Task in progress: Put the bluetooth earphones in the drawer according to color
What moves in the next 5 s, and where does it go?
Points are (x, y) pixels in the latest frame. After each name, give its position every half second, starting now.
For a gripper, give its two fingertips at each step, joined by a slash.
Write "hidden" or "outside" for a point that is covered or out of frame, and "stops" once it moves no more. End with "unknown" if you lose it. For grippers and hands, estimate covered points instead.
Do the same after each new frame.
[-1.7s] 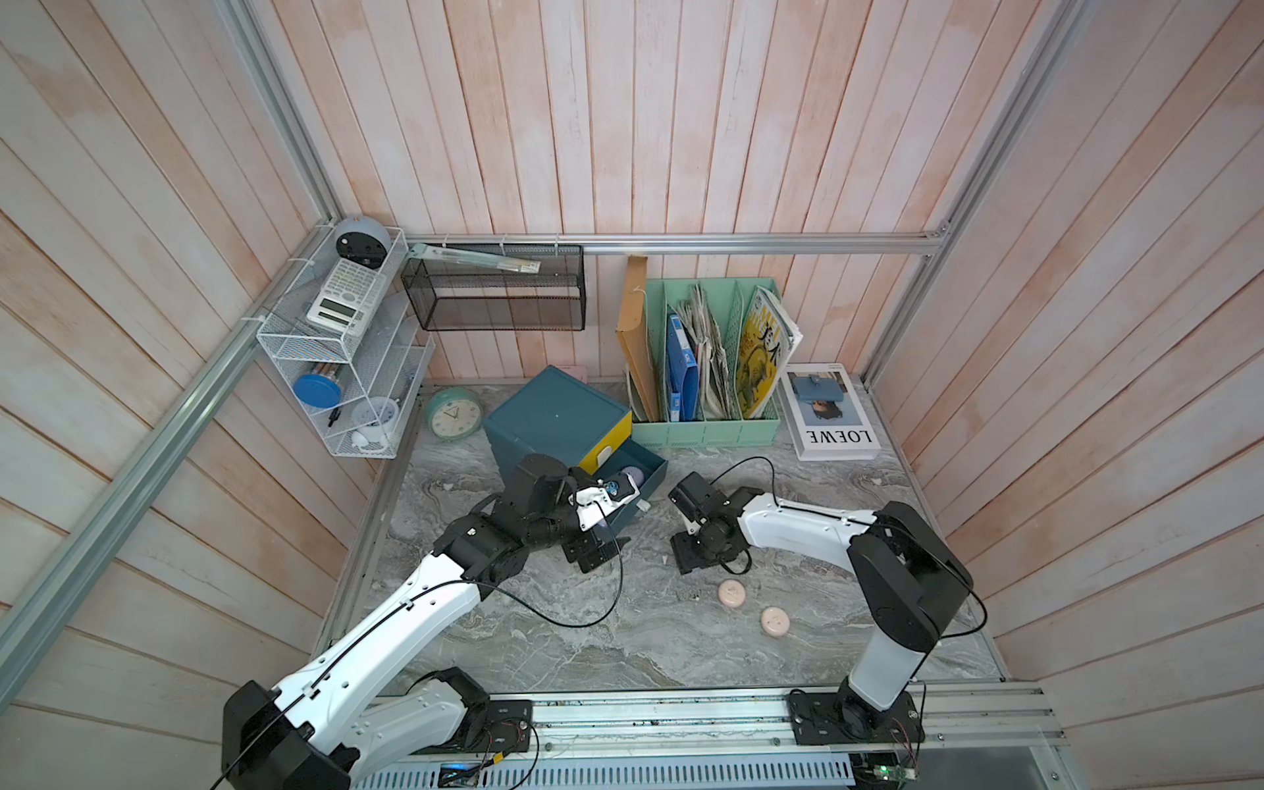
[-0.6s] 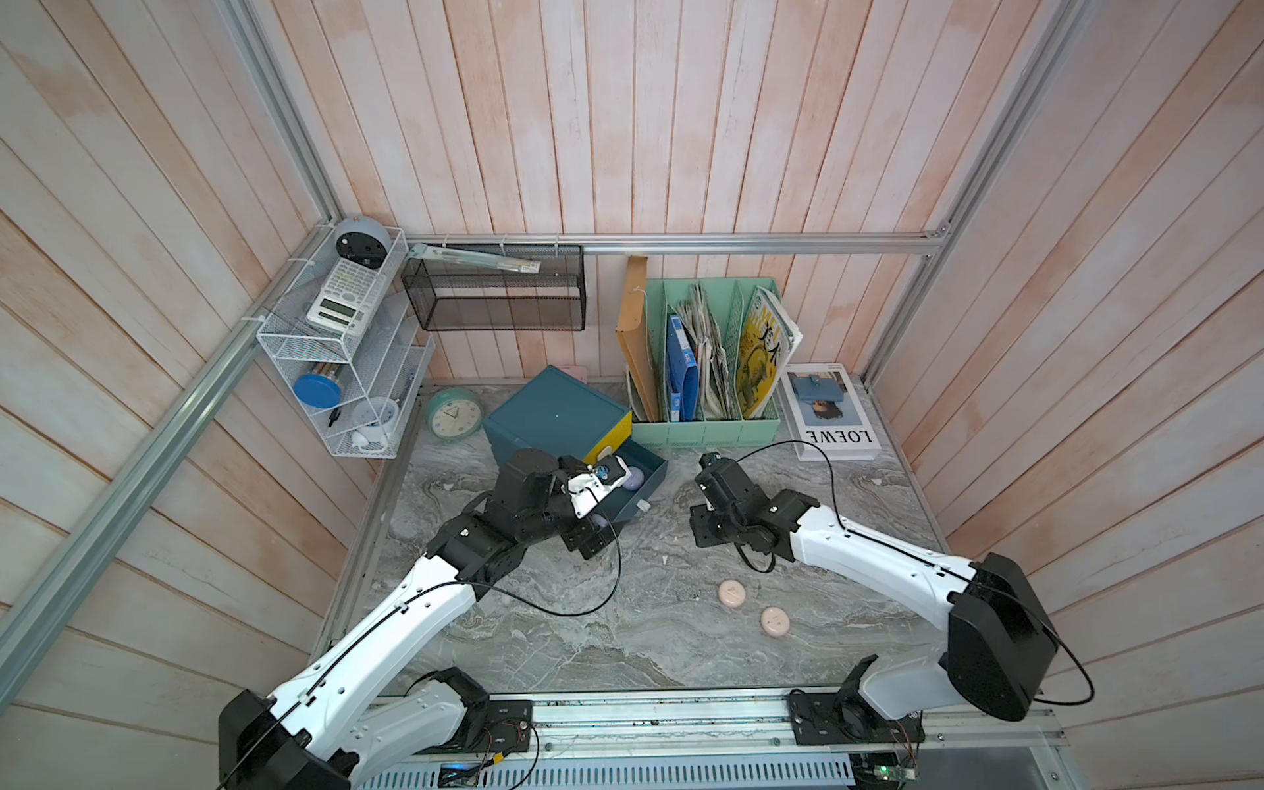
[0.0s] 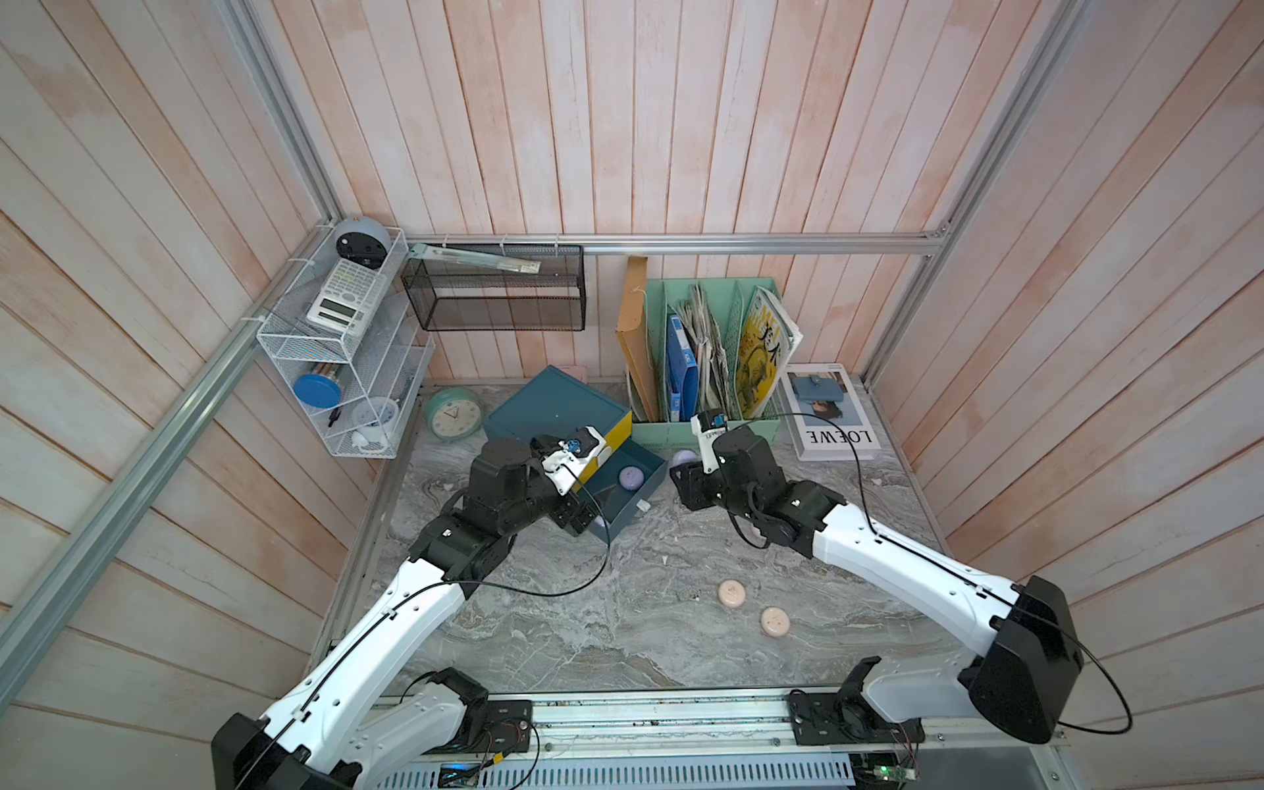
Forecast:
purple round earphone case: (683, 462) (652, 458) (634, 459) (626, 463) hidden (600, 515) (602, 515) (602, 515) (602, 515) (598, 511) hidden
robot's left gripper: (574, 444)/(613, 487) (567, 441)/(608, 481) (567, 442)/(607, 482) (566, 442)/(606, 480) (562, 443)/(604, 480) (554, 436)/(599, 470) (534, 424)/(582, 447) (550, 433)/(557, 437) stops
robot's right gripper: (671, 471)/(693, 467) (636, 466)/(655, 460) (620, 468)/(638, 462) (615, 476)/(633, 470) (612, 478)/(633, 472) (612, 479)/(640, 472) (633, 488)/(661, 480) (645, 510)/(673, 504) (642, 513)/(670, 508) (629, 508)/(656, 505) (610, 491)/(636, 489)

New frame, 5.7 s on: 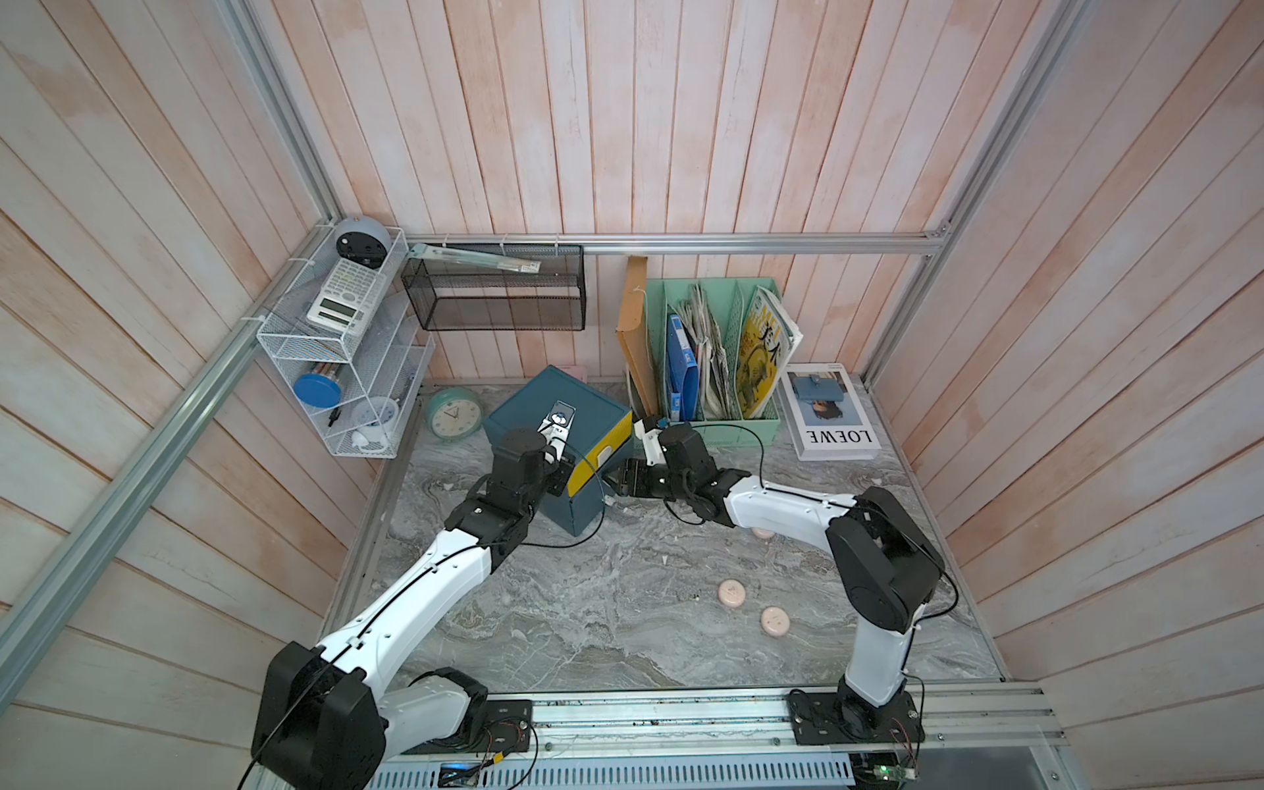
teal drawer: (587, 490) (587, 490) (587, 490) (587, 490) (587, 490) (587, 490) (587, 490) (599, 497) (610, 504) stops
robot's right gripper: (602, 475)/(625, 477) (603, 472)/(625, 475) (610, 489)/(630, 495) (606, 494)/(621, 501) (605, 495)/(616, 503) (605, 499)/(613, 505) (606, 500)/(608, 501) (621, 507)/(622, 508) (636, 520)/(637, 521) stops

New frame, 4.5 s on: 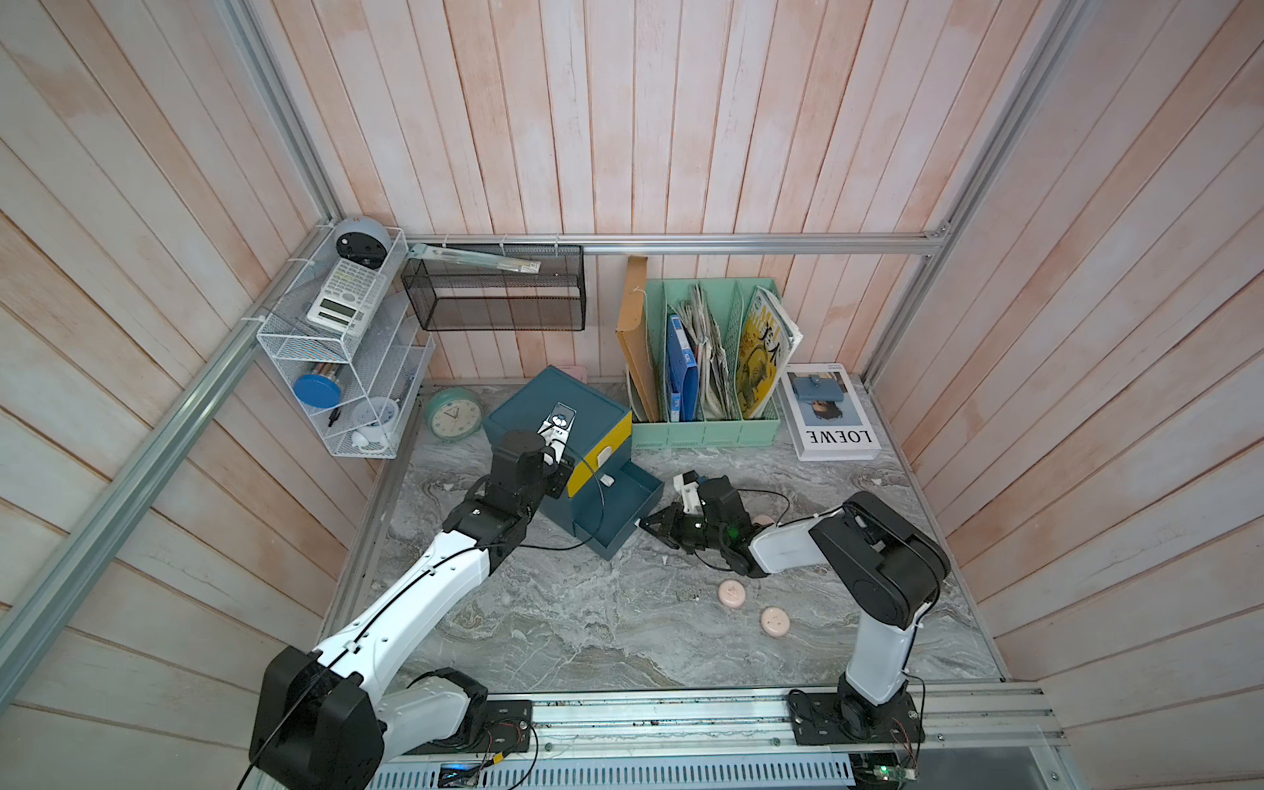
robot's left gripper: (553, 441)/(553, 441) (553, 441)/(553, 441) (561, 442)/(561, 442) (566, 439)/(606, 470) (604, 457)/(640, 501) (633, 487)/(662, 536) (641, 504)/(666, 555) (642, 506)/(666, 557) (640, 505)/(665, 556) (621, 485)/(651, 534) (591, 460)/(628, 504)
robot's right gripper: (641, 524)/(642, 525) (642, 525)/(644, 526) (642, 522)/(652, 529) (655, 517)/(672, 524) (704, 506)/(732, 514) (744, 519)/(782, 528) (750, 522)/(787, 531) (749, 525)/(780, 532) (751, 524)/(777, 530) (748, 500)/(773, 506) (703, 484)/(727, 485)

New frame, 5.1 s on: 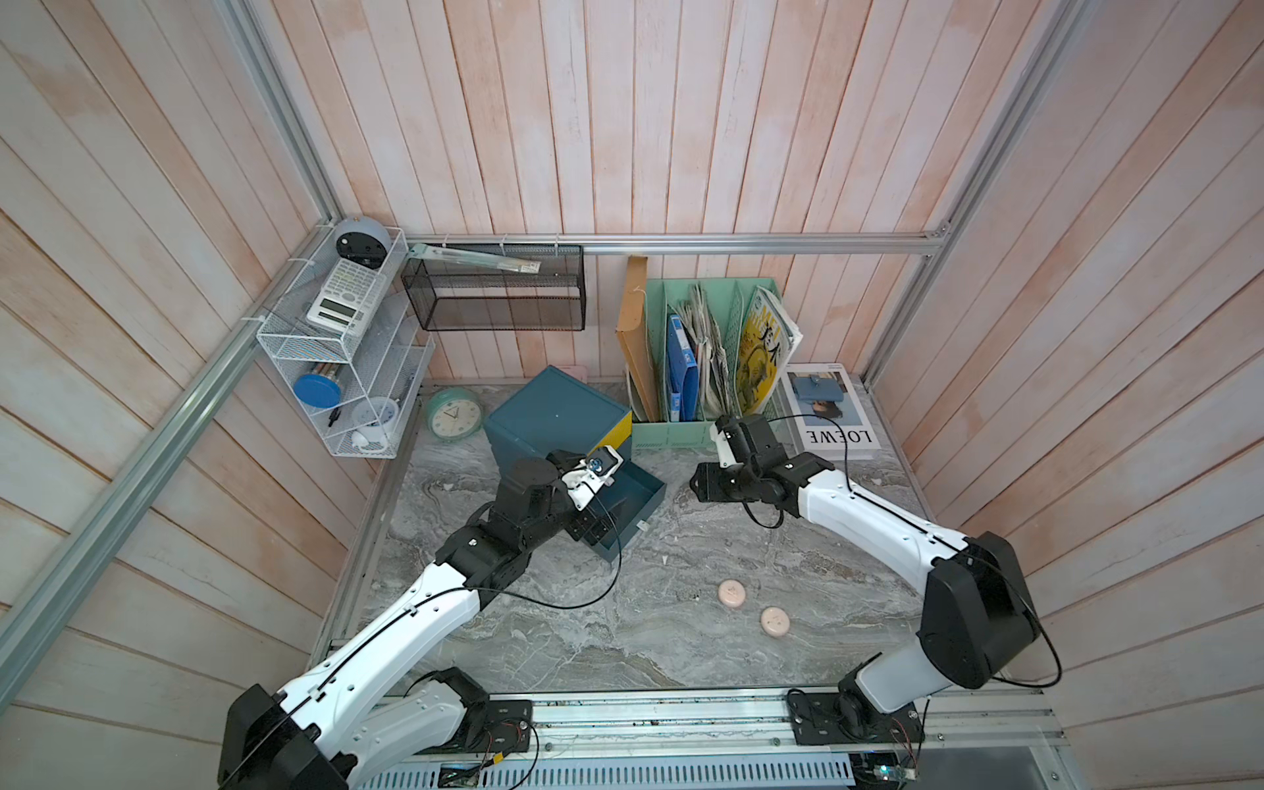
robot's left gripper: (585, 458)/(623, 500) (561, 451)/(602, 492) (563, 451)/(603, 493) (563, 451)/(603, 493) (563, 451)/(603, 493) (564, 451)/(604, 494) (584, 460)/(620, 507) (594, 466)/(628, 515) (625, 489)/(651, 543) (638, 502)/(662, 558) (639, 503)/(662, 559)
robot's right gripper: (691, 484)/(715, 484) (644, 474)/(666, 471) (621, 484)/(642, 481) (614, 489)/(635, 488) (611, 490)/(637, 488) (618, 485)/(644, 482) (657, 496)/(686, 493) (700, 527)/(734, 523) (742, 583)/(781, 586) (758, 615)/(798, 622) (759, 624)/(798, 633)

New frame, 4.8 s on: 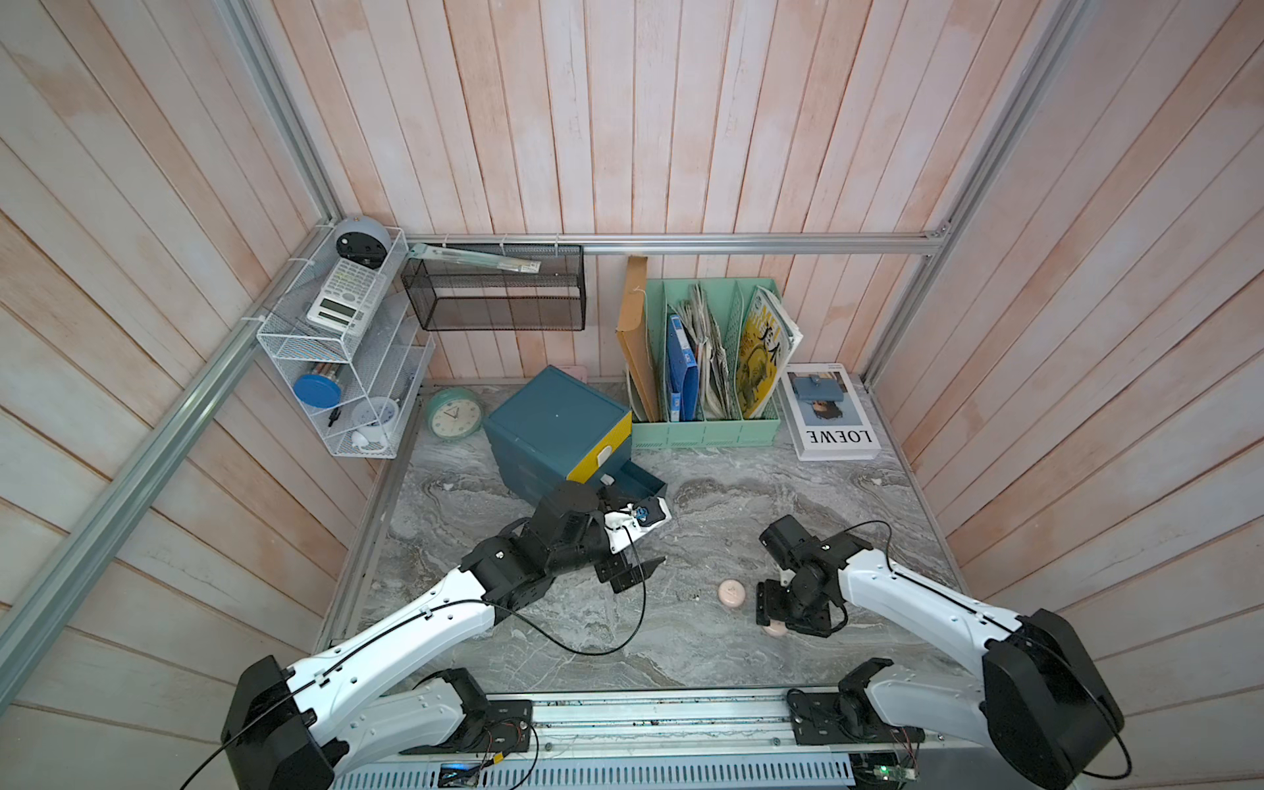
pink round earphone case: (774, 620) (774, 620) (777, 616) hidden hidden hidden hidden hidden hidden (622, 498) hidden
robot's left gripper: (639, 503)/(662, 559) (637, 502)/(661, 557) (636, 501)/(660, 556) (633, 498)/(658, 552) (605, 475)/(637, 525) (584, 462)/(620, 509) (567, 452)/(607, 495) (562, 449)/(602, 491) (561, 449)/(602, 491) (561, 449)/(602, 491) (571, 453)/(610, 497)
robot's right gripper: (759, 621)/(799, 630) (761, 624)/(798, 633) (767, 624)/(796, 631) (762, 599)/(791, 606) (733, 541)/(760, 545) (673, 490)/(698, 491) (630, 482)/(652, 481) (618, 487)/(640, 487) (617, 489)/(638, 488) (614, 489)/(641, 489) (630, 483)/(658, 480)

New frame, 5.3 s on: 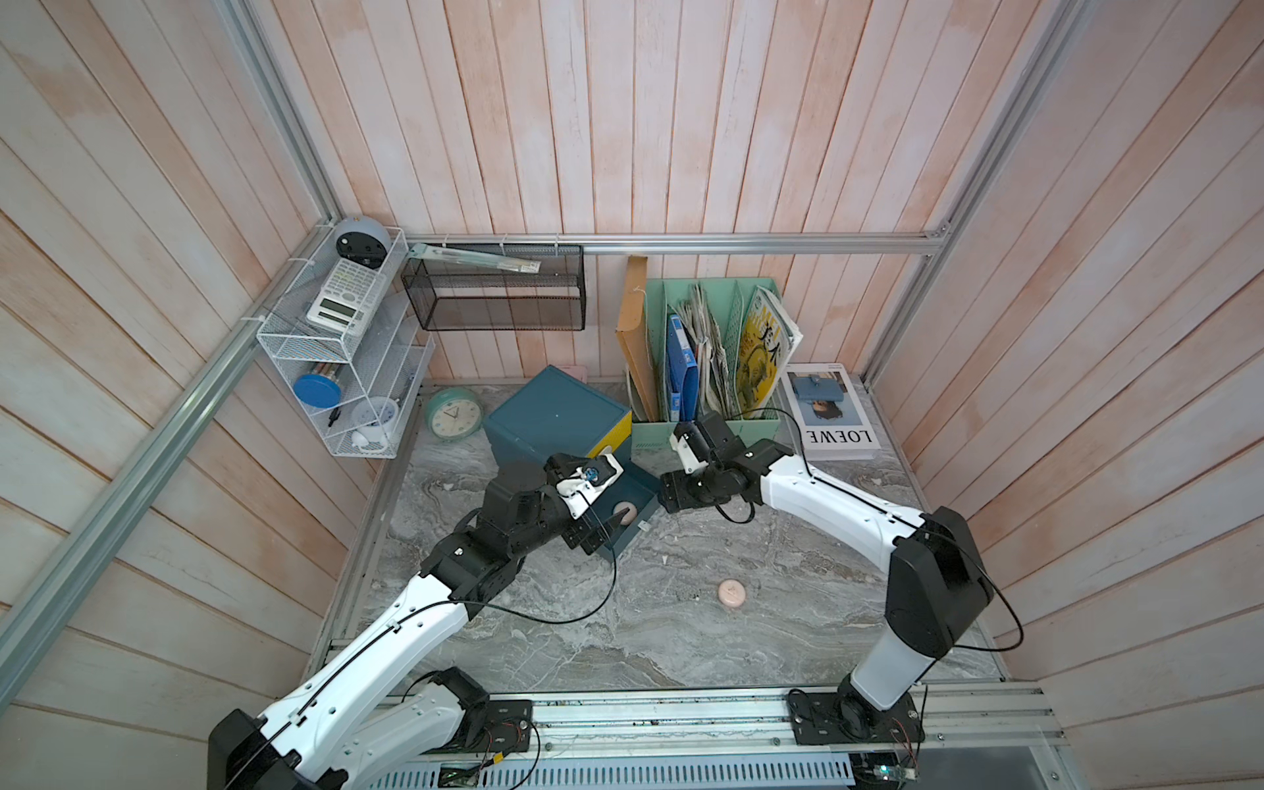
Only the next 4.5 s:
robot's left gripper: (591, 462)/(626, 510) (619, 482)/(647, 534) (633, 496)/(656, 551) (638, 508)/(658, 565) (638, 508)/(658, 564) (636, 506)/(656, 562) (630, 499)/(653, 554) (600, 477)/(631, 526) (579, 464)/(615, 509) (563, 456)/(602, 497)
robot's right gripper: (659, 499)/(691, 494) (705, 557)/(741, 552) (715, 586)/(753, 580) (718, 603)/(753, 599) (717, 604)/(752, 599) (723, 601)/(751, 598) (722, 577)/(749, 574) (698, 530)/(724, 528) (652, 485)/(676, 483) (629, 487)/(652, 485)

